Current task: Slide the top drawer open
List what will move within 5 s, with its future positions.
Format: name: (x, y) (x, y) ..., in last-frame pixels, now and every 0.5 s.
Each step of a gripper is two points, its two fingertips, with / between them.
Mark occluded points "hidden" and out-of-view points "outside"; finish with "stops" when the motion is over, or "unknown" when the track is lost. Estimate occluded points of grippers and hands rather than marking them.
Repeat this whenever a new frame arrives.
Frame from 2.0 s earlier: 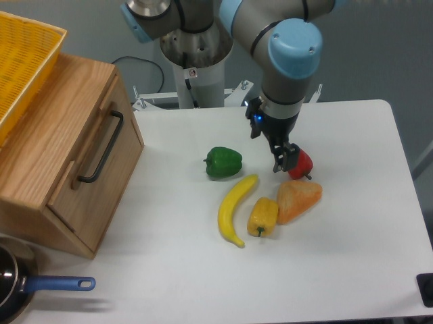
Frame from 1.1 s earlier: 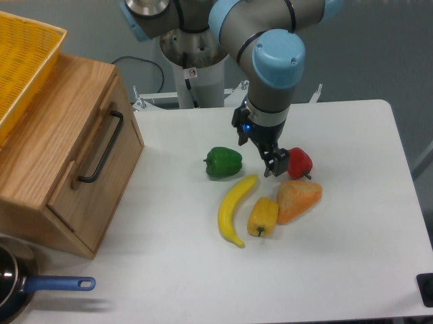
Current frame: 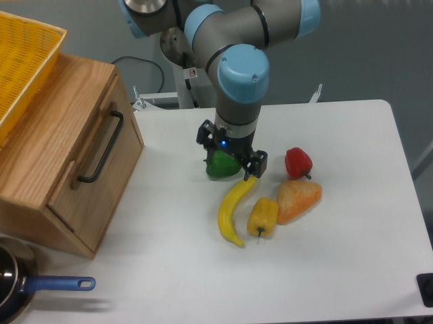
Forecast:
gripper: (247, 175)/(213, 156) (231, 179)/(196, 160) (215, 177)/(178, 161) (192, 175)/(153, 158) (176, 171)/(136, 155) (163, 167)/(123, 149) (159, 163)/(120, 146) (154, 160)/(115, 142) (145, 160)/(107, 141) stops

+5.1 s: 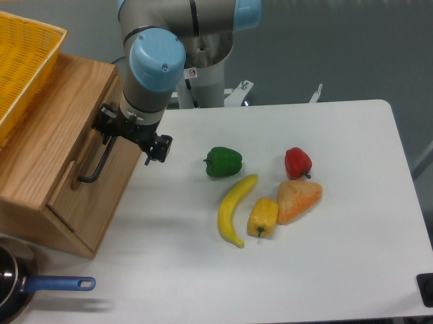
wooden drawer with black handle: (49, 144) (49, 144) (49, 144) (49, 144) (49, 144) (56, 145) (65, 148) (77, 152) (86, 154) (98, 157) (112, 161)
gripper: (146, 160)/(108, 141) (146, 160)/(107, 141) (146, 159)/(108, 140) (146, 157)/(108, 138) (148, 158)/(110, 139) (155, 158)/(117, 141) (166, 160)/(128, 143) (177, 161)/(138, 145) (188, 161)/(148, 147) (200, 163)/(161, 147) (216, 162)/(178, 145)

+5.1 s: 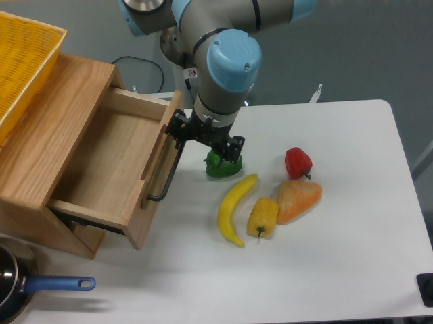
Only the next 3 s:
wooden drawer with black handle: (114, 161) (121, 164) (124, 165) stops
gripper: (219, 162)/(181, 145) (227, 163)/(189, 146) (232, 163)/(194, 146) (231, 160)/(193, 144) (233, 153)/(193, 137) (260, 146)/(223, 125) (278, 146)/(248, 118)

